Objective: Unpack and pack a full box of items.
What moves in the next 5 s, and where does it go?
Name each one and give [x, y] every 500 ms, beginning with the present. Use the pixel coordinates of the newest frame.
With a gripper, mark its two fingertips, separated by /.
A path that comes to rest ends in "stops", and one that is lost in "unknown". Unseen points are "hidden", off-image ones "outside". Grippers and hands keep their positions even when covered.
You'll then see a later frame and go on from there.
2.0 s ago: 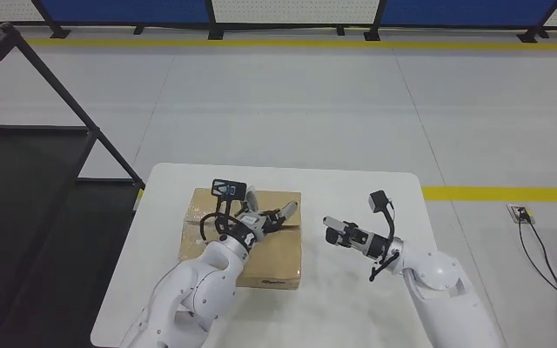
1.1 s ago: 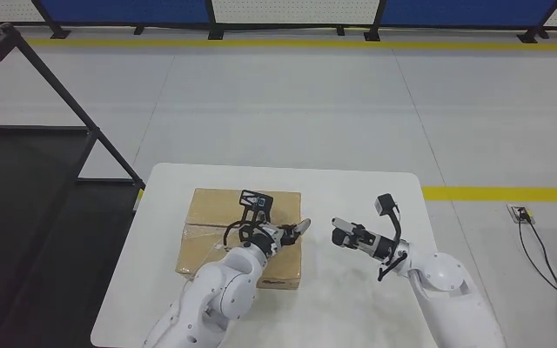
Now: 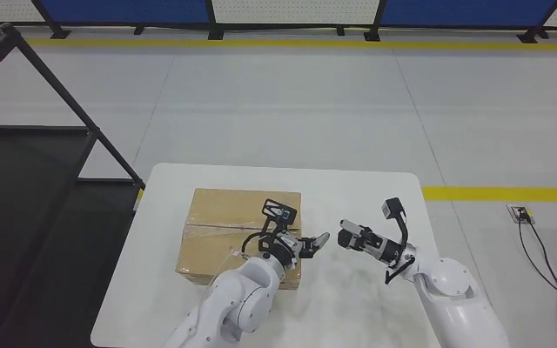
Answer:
robot's left gripper: [282, 216]/[330, 236] [292, 221]/[341, 245] [290, 205]/[341, 223] [152, 208]/[177, 197] [131, 238]/[146, 220] [125, 242]/[137, 220] [120, 249]/[130, 226] [122, 258]/[133, 234] [145, 258]/[166, 231] [159, 255]/[185, 234] [166, 257]/[194, 237]
robot's right gripper: [343, 222]/[340, 234] [348, 221]/[344, 233] [366, 215]/[353, 223] [336, 208]/[330, 211] [301, 209]/[310, 220] [294, 211]/[305, 226] [281, 209]/[294, 218] [256, 213]/[275, 226] [228, 213]/[252, 228] [204, 213]/[231, 227] [188, 215]/[217, 230]

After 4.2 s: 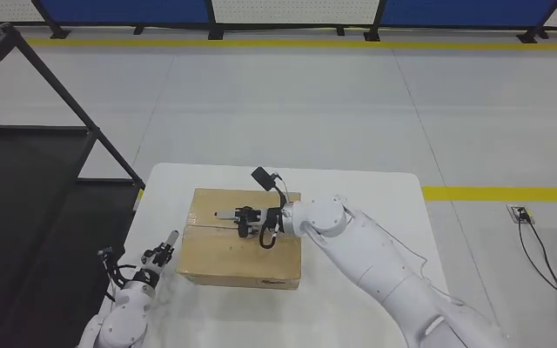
brown cardboard box: [242, 238] [246, 239] [251, 240] stops
robot's left gripper: [153, 255]/[176, 231] [162, 256]/[189, 235] [169, 258]/[197, 239] [163, 257]/[190, 237] [156, 255]/[182, 233] [155, 252]/[181, 230] [155, 250]/[181, 229] [156, 250]/[182, 228] stops
robot's right gripper: [216, 213]/[242, 227] [196, 212]/[225, 228] [183, 220]/[213, 234] [184, 226]/[213, 238] [209, 218]/[233, 231] [224, 218]/[247, 230] [238, 208]/[257, 220] [259, 207]/[275, 219] [298, 203]/[305, 220] [308, 196]/[312, 217] [304, 201]/[311, 222]

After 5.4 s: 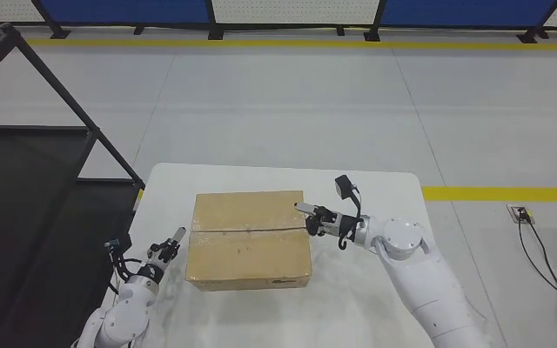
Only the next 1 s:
robot's left gripper: [159, 249]/[184, 228] [154, 247]/[178, 225] [132, 240]/[147, 216]
robot's right gripper: [296, 204]/[305, 226] [289, 209]/[299, 231] [321, 187]/[325, 213]

